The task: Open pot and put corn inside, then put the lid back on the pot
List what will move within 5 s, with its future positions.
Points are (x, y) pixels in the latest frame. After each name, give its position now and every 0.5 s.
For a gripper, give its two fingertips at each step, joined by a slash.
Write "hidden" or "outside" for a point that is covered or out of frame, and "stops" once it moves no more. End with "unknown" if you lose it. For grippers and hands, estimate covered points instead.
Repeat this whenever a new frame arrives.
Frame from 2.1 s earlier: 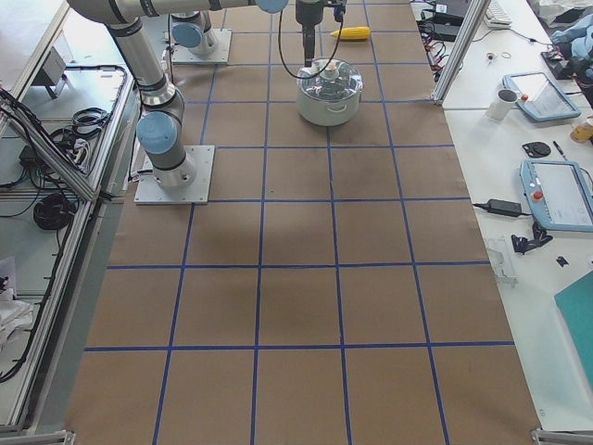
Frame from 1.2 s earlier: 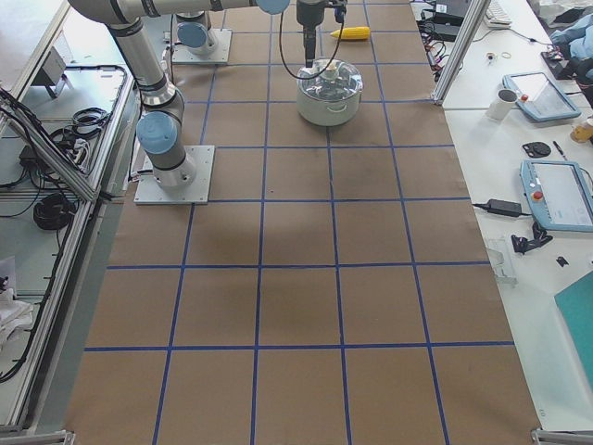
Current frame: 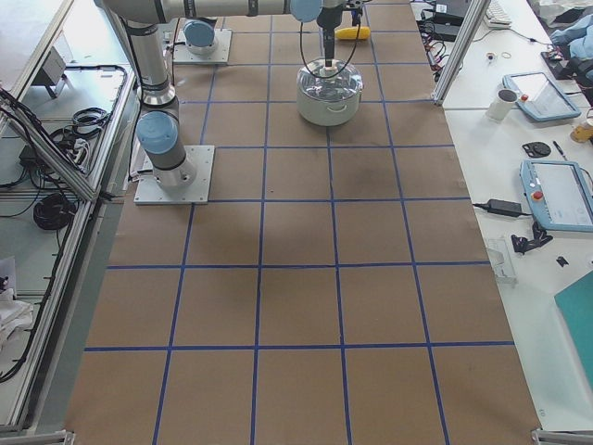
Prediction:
glass pot lid: (330, 79) (330, 79) (330, 79) (330, 79) (330, 79) (331, 73) (332, 65) (327, 72) (320, 79) (315, 82) (314, 82)
yellow corn cob: (351, 33) (351, 33) (351, 32) (351, 29) (351, 26) (349, 20) (345, 11) (337, 21) (332, 41) (330, 63) (328, 83)
robot's left gripper: (354, 21)/(355, 31) (356, 31)/(355, 41) (355, 34)/(354, 44) (354, 34)/(353, 43) (354, 35)/(354, 40) (350, 18)/(350, 22) (344, 9)/(344, 13) (338, 23)/(339, 27) (331, 45)/(331, 49) (331, 68)/(330, 72) (329, 81)/(328, 85)
robot's right gripper: (327, 53)/(328, 69) (334, 62)/(333, 77) (334, 66)/(334, 81) (333, 65)/(333, 81) (333, 68)/(332, 81) (333, 71)/(333, 79) (336, 54)/(336, 63) (331, 59)/(330, 69) (323, 67)/(322, 77) (319, 67)/(318, 78) (319, 67)/(317, 77)

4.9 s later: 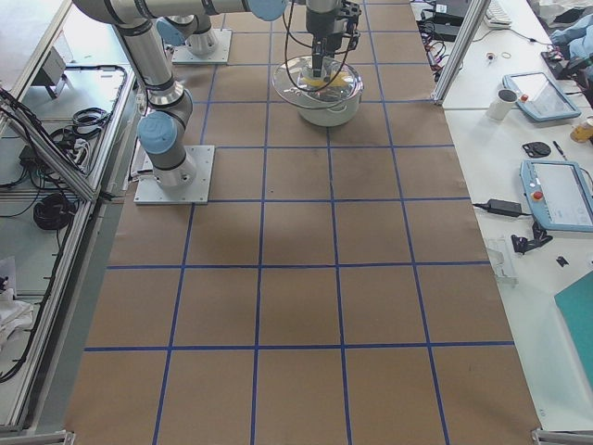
glass pot lid: (314, 82) (315, 82) (316, 79) (321, 71) (326, 64) (332, 69) (331, 72) (330, 76) stops
robot's left gripper: (329, 80)/(329, 84) (330, 73)/(327, 83) (332, 53)/(329, 66) (333, 13)/(330, 24) outside outside stops
robot's right gripper: (319, 67)/(317, 77) (319, 66)/(317, 77) (319, 66)/(318, 77) (321, 64)/(320, 74) (329, 53)/(329, 62) (334, 58)/(334, 67) (338, 65)/(337, 74) stops

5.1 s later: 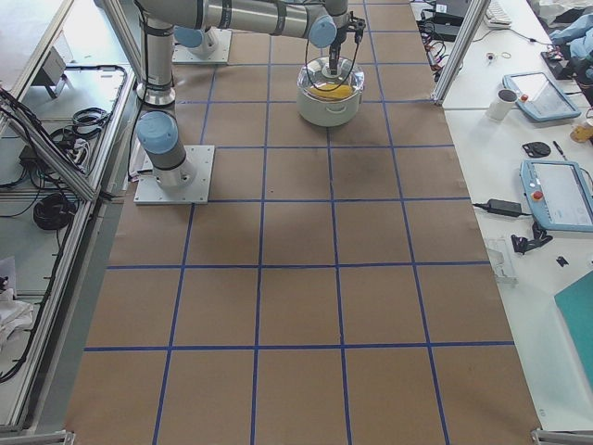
robot's right gripper: (336, 68)/(334, 77) (335, 69)/(334, 78) (334, 70)/(333, 79) (334, 71)/(333, 79) (335, 67)/(333, 81) (336, 54)/(333, 71) (313, 48)/(310, 65) (307, 48)/(304, 65) stops

